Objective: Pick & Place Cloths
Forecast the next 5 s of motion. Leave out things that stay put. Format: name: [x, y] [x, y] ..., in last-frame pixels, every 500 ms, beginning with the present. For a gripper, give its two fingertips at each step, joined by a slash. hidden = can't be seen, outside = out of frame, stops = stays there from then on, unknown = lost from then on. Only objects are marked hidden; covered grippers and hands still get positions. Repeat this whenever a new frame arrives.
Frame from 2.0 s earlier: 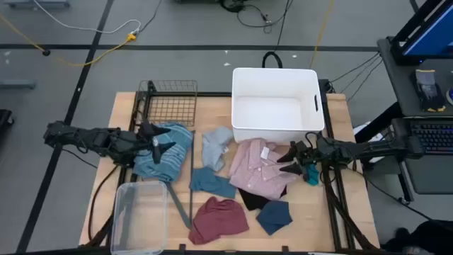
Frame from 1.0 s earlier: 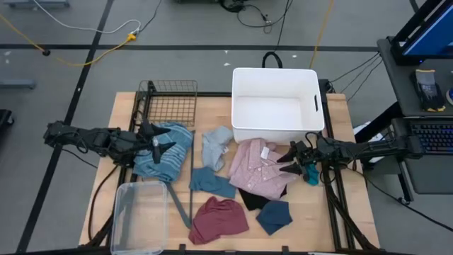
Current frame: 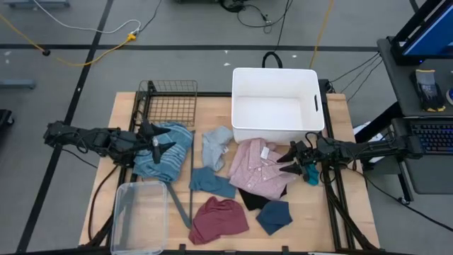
robot's left gripper: [171, 131]/[176, 143] [171, 131]/[176, 143] [171, 131]/[176, 143] [171, 127]/[176, 140] [171, 118]/[174, 127] [170, 117]/[173, 126] [181, 125]/[183, 136] [196, 144]/[201, 156] [200, 160]/[207, 171] [203, 167]/[210, 178] [203, 171]/[209, 183]

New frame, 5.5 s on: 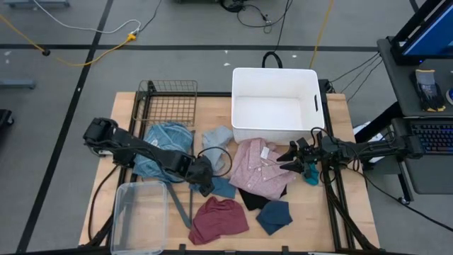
steel blue cloth: [212, 183] [212, 183] [212, 184] [212, 183] [207, 177] [199, 173] [175, 194] [152, 216] [134, 230] [137, 217] [139, 211]
robot's left gripper: [201, 176]/[210, 186] [200, 174]/[209, 184] [202, 176]/[207, 181] [203, 181]/[203, 181] [203, 176]/[204, 176] [198, 172]/[198, 172] [176, 195]/[176, 195] [160, 212]/[160, 212] [132, 229]/[133, 229] [137, 218]/[138, 218] [138, 204]/[138, 204]

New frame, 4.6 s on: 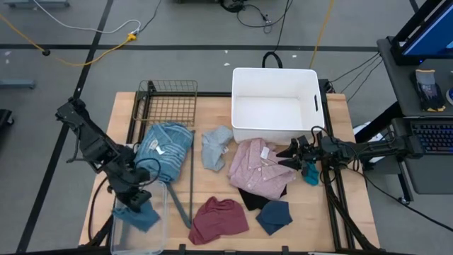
steel blue cloth: [138, 215] [140, 210] [142, 205] [144, 206] stops
robot's left gripper: [137, 212]/[138, 212] [139, 205]/[139, 205] [144, 205]/[144, 205] [146, 204]/[146, 204] [146, 200]/[151, 205] [136, 206]/[144, 215] [172, 190]/[176, 198] [201, 164]/[205, 176] [212, 163]/[215, 175] stops
robot's right gripper: [278, 163]/[276, 157] [278, 163]/[276, 157] [278, 163]/[276, 157] [278, 163]/[276, 157] [278, 163]/[276, 157] [278, 163]/[276, 157] [278, 163]/[276, 157] [278, 162]/[277, 158] [279, 161]/[277, 157] [283, 168]/[281, 164] [297, 175]/[298, 172]

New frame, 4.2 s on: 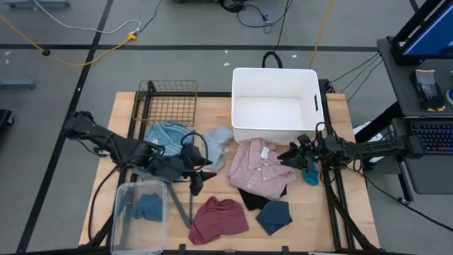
robot's left gripper: [213, 163]/[217, 174] [213, 163]/[217, 174] [214, 159]/[218, 170] [214, 153]/[217, 165] [202, 150]/[204, 162] [189, 149]/[189, 160] stops
robot's right gripper: [280, 163]/[277, 159] [289, 172]/[288, 167] [302, 177]/[305, 175] [314, 174]/[314, 174] [319, 168]/[319, 168] [322, 167]/[322, 167] [320, 165]/[320, 165] [315, 164]/[316, 163] [310, 167]/[314, 162] [310, 169]/[314, 163] [311, 174]/[314, 167]

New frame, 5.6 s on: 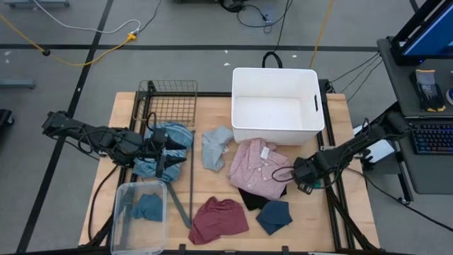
teal sock: [311, 176] [308, 178] [305, 180] [298, 187] [286, 184] [274, 172] [254, 169] [236, 171] stops
robot's left gripper: [187, 148]/[187, 159] [187, 148]/[187, 159] [187, 148]/[187, 159] [188, 148]/[187, 158] [195, 147]/[194, 158] [205, 148]/[202, 158] [213, 152]/[211, 160] [216, 148]/[216, 159] [225, 151]/[226, 165] [229, 159]/[229, 173] [231, 161]/[230, 175]
robot's right gripper: [309, 178]/[312, 173] [311, 180]/[312, 178] [303, 182]/[303, 182] [296, 188]/[296, 188] [284, 185]/[284, 185] [278, 177]/[278, 177] [255, 174]/[255, 174] [240, 177]/[240, 177] stops

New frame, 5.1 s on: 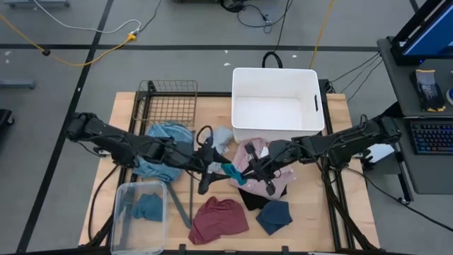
teal sock: [234, 173] [234, 174] [234, 175] [235, 176] [234, 173] [228, 164] [210, 160] [183, 186] [155, 211] [152, 213] [155, 209]
robot's left gripper: [231, 163]/[230, 177] [232, 165]/[231, 178] [231, 169]/[230, 178] [229, 175]/[229, 175] [232, 167]/[232, 167] [225, 158]/[225, 158] [210, 151]/[210, 151] [178, 177]/[178, 177] [139, 204]/[139, 204] [164, 191]/[164, 191] [185, 180]/[185, 180]
robot's right gripper: [238, 178]/[238, 178] [238, 178]/[237, 178] [238, 178]/[237, 178] [238, 178]/[237, 178] [237, 177]/[237, 176] [236, 172]/[235, 166] stops

